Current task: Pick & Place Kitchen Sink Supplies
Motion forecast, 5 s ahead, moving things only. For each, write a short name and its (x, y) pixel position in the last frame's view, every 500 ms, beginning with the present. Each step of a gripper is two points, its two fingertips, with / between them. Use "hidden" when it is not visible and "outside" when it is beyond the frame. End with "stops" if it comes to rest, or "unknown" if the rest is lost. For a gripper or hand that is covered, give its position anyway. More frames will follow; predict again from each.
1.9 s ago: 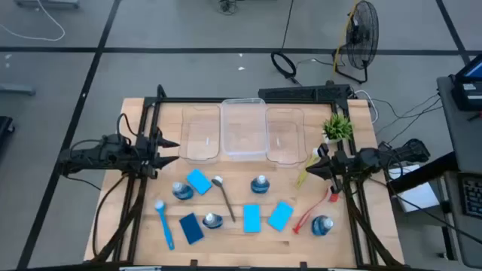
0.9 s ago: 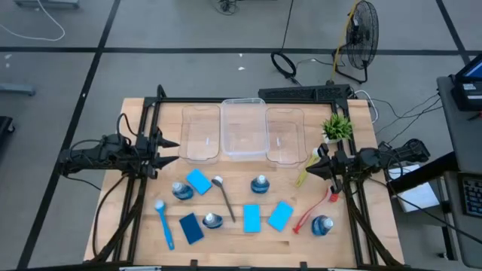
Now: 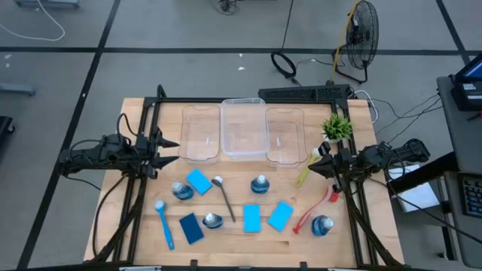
robot's right gripper: (308, 169)/(308, 169) (310, 167)/(310, 167) (313, 161)/(313, 161) (313, 161)/(313, 161) (305, 172)/(305, 171) (288, 183)/(288, 183) (280, 186)/(280, 185) (275, 177)/(275, 177) stops

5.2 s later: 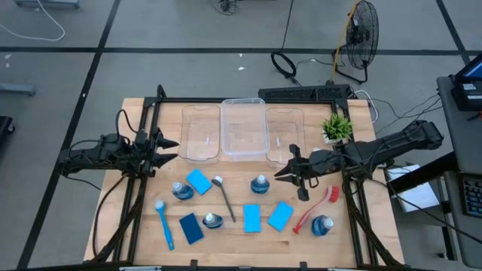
blue dish soap bottle: (260, 184) (260, 184) (260, 184) (260, 184) (260, 184) (260, 185) (271, 191) (302, 194) (293, 165) (283, 137) (297, 112)
robot's right gripper: (274, 180)/(274, 177) (266, 184)/(265, 169) (262, 187)/(261, 170) (258, 188)/(257, 173) (257, 187)/(257, 178) (257, 184)/(257, 178) (273, 188)/(268, 180) (334, 196)/(325, 190) (302, 179)/(294, 172) (286, 133)/(289, 127) (297, 109)/(303, 106)

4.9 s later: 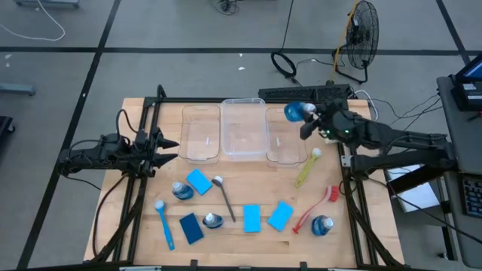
blue dish soap bottle: (297, 111) (297, 115) (295, 119) (292, 123) stops
robot's left gripper: (180, 145)/(178, 155) (180, 145)/(178, 155) (180, 144)/(178, 155) (179, 141)/(179, 152) (179, 141)/(179, 152) (179, 141)/(179, 152) (179, 141)/(179, 152) (179, 141)/(178, 152) (178, 134)/(178, 143) (173, 128)/(173, 137) (181, 132)/(185, 142)
robot's right gripper: (298, 109)/(304, 105) (294, 111)/(300, 107) (292, 118)/(297, 116) (290, 121)/(297, 119) (288, 120)/(296, 115) (290, 110)/(300, 104) (298, 114)/(303, 108) (297, 135)/(297, 135) (304, 152)/(304, 152) (304, 158)/(304, 158) (305, 158)/(305, 158)

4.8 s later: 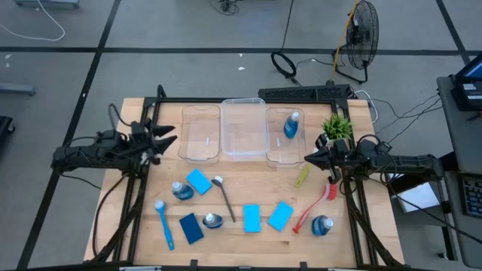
robot's left gripper: (177, 128)/(179, 137) (181, 144)/(184, 154) (171, 177)/(176, 185) (172, 181)/(178, 188) (167, 181)/(178, 196) (173, 179)/(182, 194) (176, 182)/(183, 196) (172, 183)/(178, 195) (178, 186)/(182, 194) (179, 186)/(183, 193) (175, 184)/(179, 191)

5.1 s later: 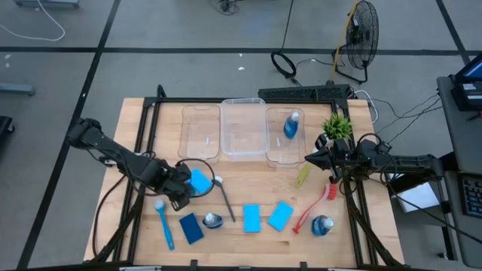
blue dish soap bottle: (185, 187) (205, 180) (233, 182) (240, 188) (245, 160) (252, 140) (274, 127) (280, 129) (283, 135) (285, 141) (287, 147)
robot's left gripper: (176, 184)/(179, 191) (198, 173)/(201, 181) (227, 174)/(226, 183) (234, 176)/(230, 187) (236, 153)/(237, 161) (245, 137)/(249, 141) (262, 121)/(267, 126) (271, 119)/(276, 124) (275, 131)/(279, 137) (276, 136)/(280, 142) (278, 141)/(281, 148)
robot's right gripper: (305, 158)/(305, 158) (305, 158)/(305, 158) (305, 158)/(305, 158) (305, 158)/(305, 158) (305, 158)/(305, 158) (305, 158)/(305, 158) (305, 158)/(305, 158) (305, 158)/(305, 158) (305, 158)/(305, 158) (306, 148)/(305, 145) (303, 151)/(303, 139)

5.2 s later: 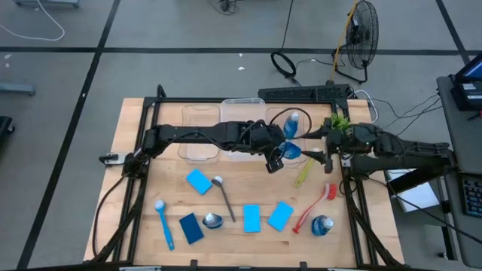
blue dish soap bottle: (288, 150) (288, 153) (288, 154) (288, 155) (290, 153) (293, 146) (306, 149) (317, 157) (307, 146) (297, 135) (291, 129)
robot's left gripper: (278, 143)/(281, 150) (279, 145)/(281, 153) (279, 145)/(282, 153) (279, 147)/(282, 154) (279, 147)/(283, 158) (271, 135)/(277, 154) (244, 124)/(252, 144) (241, 125)/(250, 143) (240, 123)/(249, 141) (234, 110)/(244, 128) (219, 104)/(230, 121)
robot's right gripper: (299, 152)/(300, 138) (291, 158)/(291, 144) (285, 160)/(285, 146) (283, 157)/(283, 150) (284, 155)/(284, 150) (288, 147)/(289, 142) (302, 149)/(301, 143) (338, 172)/(333, 166) (305, 143)/(304, 138) (291, 127)/(293, 122) (289, 131)/(291, 127)

